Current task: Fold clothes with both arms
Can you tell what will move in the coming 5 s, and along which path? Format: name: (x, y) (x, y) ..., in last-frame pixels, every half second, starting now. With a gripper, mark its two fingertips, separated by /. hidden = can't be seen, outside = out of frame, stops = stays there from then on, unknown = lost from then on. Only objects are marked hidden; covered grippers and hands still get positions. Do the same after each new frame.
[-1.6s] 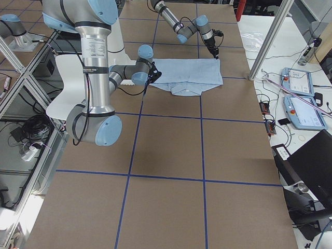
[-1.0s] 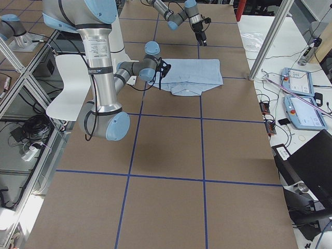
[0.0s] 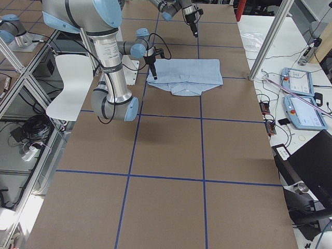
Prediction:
robot's right gripper: (154, 73)/(156, 79) (155, 74)/(159, 79) (156, 75)/(160, 79) (156, 77)/(161, 80) (157, 79)/(161, 82) (157, 86)/(163, 89) (156, 89)/(161, 93) (162, 81)/(167, 85) (169, 79)/(173, 83) (173, 82)/(177, 87) (173, 83)/(178, 87)

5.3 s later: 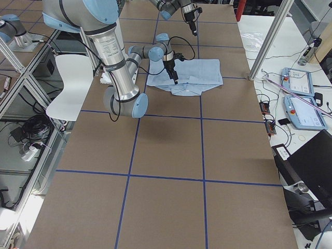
robot's right gripper: (172, 79)/(176, 84) (169, 78)/(173, 83) (170, 82)/(174, 87) (173, 88)/(178, 93) (170, 86)/(173, 92) (165, 78)/(162, 85) (158, 73)/(150, 80) (158, 74)/(148, 79) (158, 76)/(148, 81) (157, 79)/(148, 84) (156, 80)/(149, 84)

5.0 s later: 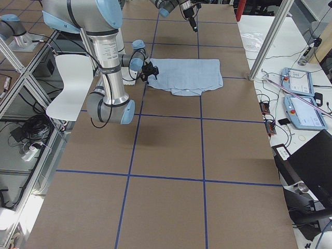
robot's left gripper: (195, 31)/(197, 32) (195, 31)/(196, 32) (195, 30)/(196, 32) (192, 32)/(195, 32) (174, 45)/(179, 44) (155, 54)/(161, 55) (150, 58)/(155, 59) (151, 59)/(154, 60) (152, 60)/(152, 60) (151, 56)/(151, 56) (150, 45)/(150, 45)
robot's right gripper: (156, 80)/(149, 84) (155, 79)/(149, 83) (152, 80)/(152, 81) (152, 80)/(152, 80) (152, 80)/(152, 80) (152, 80)/(152, 80) (153, 79)/(152, 79) (153, 79)/(153, 79) (153, 79)/(153, 79) (152, 77)/(152, 77) (155, 68)/(154, 68)

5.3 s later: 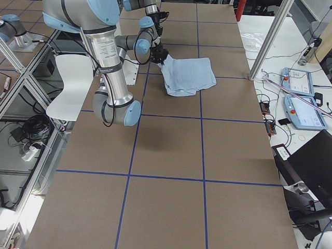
light blue shirt: (187, 75) (190, 75) (192, 75) (194, 75) stops
robot's left gripper: (160, 43)/(160, 43) (180, 45)/(180, 45) (195, 49)/(195, 49) (204, 51)/(204, 51) (208, 53)/(209, 53) (210, 49)/(214, 51) (208, 44)/(211, 46) (203, 29)/(204, 31) (204, 8)/(201, 13) (199, 0)/(196, 5) (194, 0)/(192, 4)
robot's right gripper: (163, 66)/(163, 66) (180, 68)/(180, 68) (194, 70)/(194, 71) (205, 72)/(205, 72) (212, 73)/(210, 75) (225, 71)/(217, 78) (224, 81)/(217, 89) (223, 97)/(217, 109) (209, 127)/(209, 142) (194, 140)/(195, 156) (181, 147)/(181, 163)

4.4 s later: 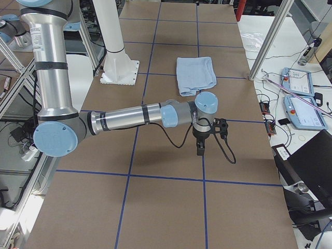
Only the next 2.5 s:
robot's left gripper: (201, 1)/(198, 6) outside/(193, 4) outside/(190, 3) outside stops
robot's right gripper: (198, 138)/(199, 154) (184, 146)/(184, 162) (177, 148)/(176, 164) stops

